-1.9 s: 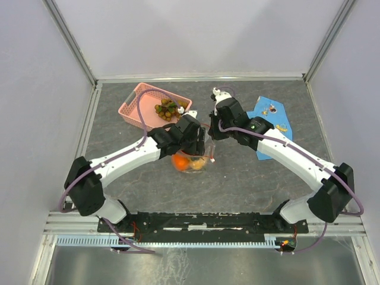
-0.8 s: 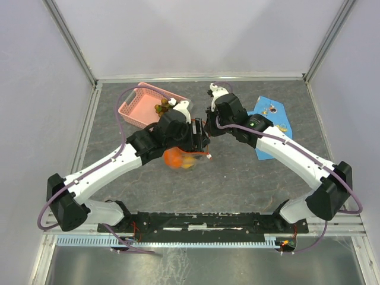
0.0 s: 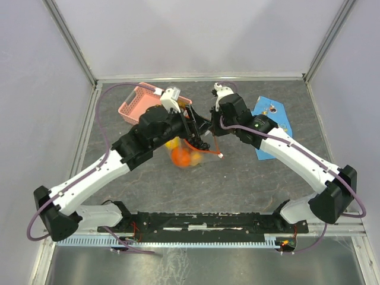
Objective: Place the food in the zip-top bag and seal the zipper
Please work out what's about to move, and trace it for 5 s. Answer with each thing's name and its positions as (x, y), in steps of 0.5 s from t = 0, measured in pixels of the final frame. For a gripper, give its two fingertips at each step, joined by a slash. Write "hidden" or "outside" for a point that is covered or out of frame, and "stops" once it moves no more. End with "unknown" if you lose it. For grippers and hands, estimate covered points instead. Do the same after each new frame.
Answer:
clear zip-top bag with orange zipper: (194, 144) (195, 143) (209, 141) (222, 144) (229, 147) (229, 147) (229, 146) (229, 146) (229, 146) (229, 146) (227, 143)
dark grape bunch: (199, 144) (201, 144) (212, 141) (222, 143) (227, 145) stops
orange: (180, 157) (182, 157) (200, 156) (217, 158) (225, 159) (226, 159) stops
yellow-orange fruit: (195, 158) (196, 158) (216, 158) (233, 159) (241, 159) (242, 157) (244, 154) stops
yellow lemon: (173, 142) (174, 143) (193, 143) (210, 142) (218, 142) stops
robot's left gripper: (199, 122)/(212, 122) (184, 131)/(196, 130) (197, 135)/(197, 135) (206, 138)/(206, 138) (192, 126)/(203, 125) (157, 113)/(168, 107) (159, 114)/(168, 107) (161, 107)/(167, 101) (165, 106)/(167, 104) (161, 104)/(163, 103) (159, 101)/(160, 100)
robot's right gripper: (210, 127)/(210, 127) (215, 127)/(215, 127) (223, 125)/(223, 125) (239, 125)/(239, 125) (239, 126)/(239, 126) (238, 125)/(238, 125) (238, 124)/(238, 124) (238, 123)/(238, 123) (238, 123)/(238, 123) (238, 123)/(238, 123) (234, 123)/(234, 123)

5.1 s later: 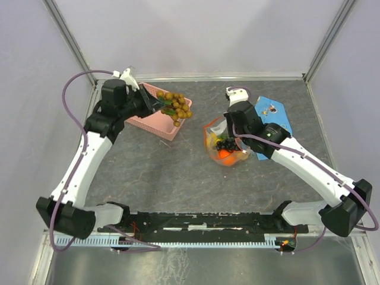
clear zip-top bag with orange zipper: (226, 142) (226, 143) (225, 144) (225, 144) (225, 145) (224, 145) (223, 146) (218, 148) (215, 147) (213, 145) (212, 144)
yellow-brown longan bunch with leaves: (175, 107) (195, 122) (207, 133) (210, 135) (210, 136) (213, 142) (217, 148) (214, 150) (208, 145) stops
orange: (227, 157) (224, 157) (223, 157) (223, 157) (221, 158) (223, 158) (223, 159) (217, 162) (211, 159) (209, 157) (209, 156)
yellow-orange fruit: (242, 154) (241, 153) (240, 153) (240, 153) (240, 155) (239, 154) (238, 153) hidden (230, 154) (231, 152) (232, 149)
yellow lemon: (217, 141) hidden hidden hidden hidden hidden hidden (203, 143) hidden hidden (206, 131)
robot's left gripper: (163, 105)/(165, 105) (183, 123)/(184, 123) (192, 133)/(193, 133) (197, 136)/(198, 136) (201, 141)/(203, 141) (209, 152)/(211, 152) (218, 159)/(219, 160) (209, 155)/(210, 156) (197, 144)/(199, 144) (207, 147)/(208, 147) (200, 149)/(214, 154)
robot's right gripper: (231, 124)/(231, 124) (226, 125)/(226, 125) (226, 127)/(226, 127) (226, 128)/(226, 128) (224, 128)/(224, 128) (227, 125)/(227, 125) (221, 128)/(221, 128) (218, 131)/(218, 131) (215, 133)/(215, 133) (211, 131)/(211, 131) (215, 132)/(215, 132)

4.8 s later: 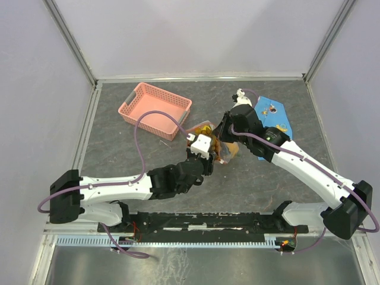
clear zip-top bag with orange zipper: (211, 144) (212, 145) (213, 145) (207, 147) (202, 149) (202, 150) (202, 151) stops
yellow-brown longan bunch with leaves: (205, 144) (205, 145) (205, 147) (205, 143) (203, 142) (202, 143) (201, 144) (201, 145) (200, 145) (199, 146) (197, 147)
orange: (209, 156) (208, 157) (207, 157) (196, 162) (190, 166) (190, 167) stops
yellow-orange fruit: (232, 149) (232, 149) (232, 149) (215, 164) (207, 171) stops
yellow lemon: (205, 131) (206, 131) (206, 131) hidden (184, 156) (184, 157) (184, 157) hidden hidden hidden hidden
robot's left gripper: (205, 150)/(215, 155) (185, 141)/(203, 145) (184, 154)/(194, 153) (196, 148)/(196, 148) (196, 149)/(196, 149) (194, 151)/(194, 151) (193, 150)/(193, 150) (193, 150)/(193, 150) stops
robot's right gripper: (214, 132)/(214, 132) (216, 132)/(216, 132) (216, 133)/(216, 133) (220, 128)/(220, 128) (222, 127)/(227, 126) (207, 133)/(214, 129) (204, 144)/(211, 140) (208, 141)/(215, 136) (207, 142)/(212, 139) (207, 145)/(207, 145) (208, 144)/(208, 144)

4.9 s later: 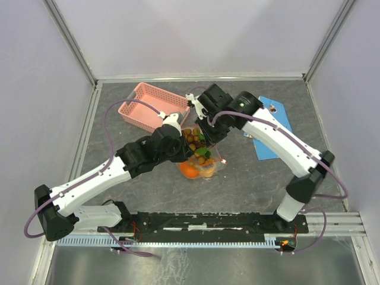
clear zip-top bag with orange zipper: (201, 153) (198, 153) (195, 154) (192, 156) (190, 156) (190, 156) (191, 156) (192, 155) stops
yellow-brown longan bunch with leaves: (198, 146) (194, 148) (191, 150) (190, 153) (190, 155) (191, 154) (191, 154) (192, 153) stops
orange: (189, 169) (187, 170) (185, 170) (181, 170) (178, 169) (178, 169) (179, 169) (181, 169) (186, 168) stops
yellow-orange fruit: (207, 170) (205, 170) (203, 170) (198, 172) (195, 173) (196, 173) (197, 173) (200, 172) (204, 170) stops
robot's left gripper: (192, 152)/(192, 152) (190, 153)/(190, 153) (187, 154)/(187, 154) (184, 153)/(184, 153) (185, 153)/(185, 153) (183, 152)/(183, 152) stops
robot's right gripper: (207, 145)/(207, 145) (204, 147)/(204, 147) (201, 156)/(201, 156) (208, 170)/(209, 169) (201, 164)/(204, 160) (213, 153)/(220, 149) (209, 150)/(215, 148) (205, 139)/(205, 139) (204, 141)/(208, 138) (220, 167)/(230, 156) (211, 175)/(217, 162)

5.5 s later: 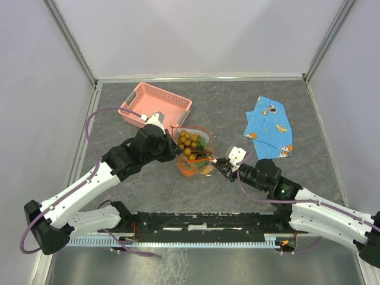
yellow-brown longan bunch with leaves: (194, 148) (195, 149) (194, 153) (195, 156) (195, 156) stops
orange: (188, 167) (190, 168) (198, 170) (199, 170) (200, 170) (200, 170) (201, 170) (201, 169) (200, 169) stops
yellow-orange fruit: (205, 169) (208, 168) (213, 166) (214, 166) (215, 166) (215, 165) (214, 164) (214, 163) (213, 163) stops
robot's left gripper: (182, 150)/(182, 150) (177, 138)/(186, 138) (198, 133)/(206, 147) (212, 146)/(211, 160) (220, 153)/(217, 165) (220, 158)/(219, 159) (216, 156)/(216, 156) (211, 156)/(211, 156) (211, 151)/(210, 158) (193, 134)/(198, 149) (195, 135)/(201, 151)
robot's right gripper: (211, 162)/(212, 161) (214, 162)/(214, 162) (216, 160)/(216, 160) (216, 159)/(216, 159) (215, 158)/(215, 158) (215, 158)/(215, 158) (220, 156)/(220, 156) (219, 157)/(220, 155) (212, 156)/(212, 156) stops

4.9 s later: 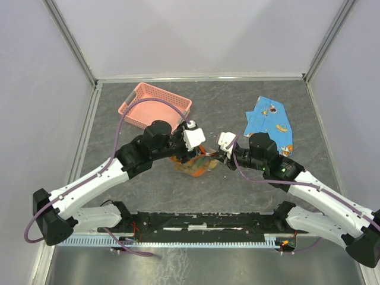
clear zip-top bag with orange zipper: (194, 157) (194, 157) (193, 157) (194, 156) (195, 156) (195, 157) (194, 156) (196, 164) (201, 166) (206, 161) (213, 161)
yellow-brown longan bunch with leaves: (192, 157) (192, 158) (191, 159) (192, 158) (194, 157) (193, 158) (193, 158) (196, 168) (200, 168) (207, 163) (214, 162)
orange: (198, 168) (198, 168) (198, 168) (199, 168) (201, 167) (201, 167) (202, 167) (202, 176) (204, 179) (209, 174) (217, 175)
yellow lemon: (182, 164) (182, 164) (182, 164) (184, 164) (185, 165) (186, 165) (186, 165) (183, 171) (182, 173) (188, 169) (195, 171)
robot's left gripper: (195, 135)/(201, 151) (200, 136)/(206, 152) (202, 137)/(208, 153) (196, 136)/(201, 154) (214, 146)/(214, 157) (217, 151)/(217, 156) (215, 152)/(215, 152) (205, 153)/(205, 153) (196, 153)/(196, 153) (187, 154)/(187, 154) (180, 154)/(180, 154)
robot's right gripper: (211, 155)/(211, 155) (210, 156)/(210, 156) (211, 155)/(211, 155) (214, 153)/(214, 153) (216, 152)/(216, 152) (216, 152)/(216, 152) (217, 152)/(217, 152) (222, 150)/(222, 150) (231, 148)/(231, 148) (242, 144)/(242, 144) (247, 140)/(247, 140)

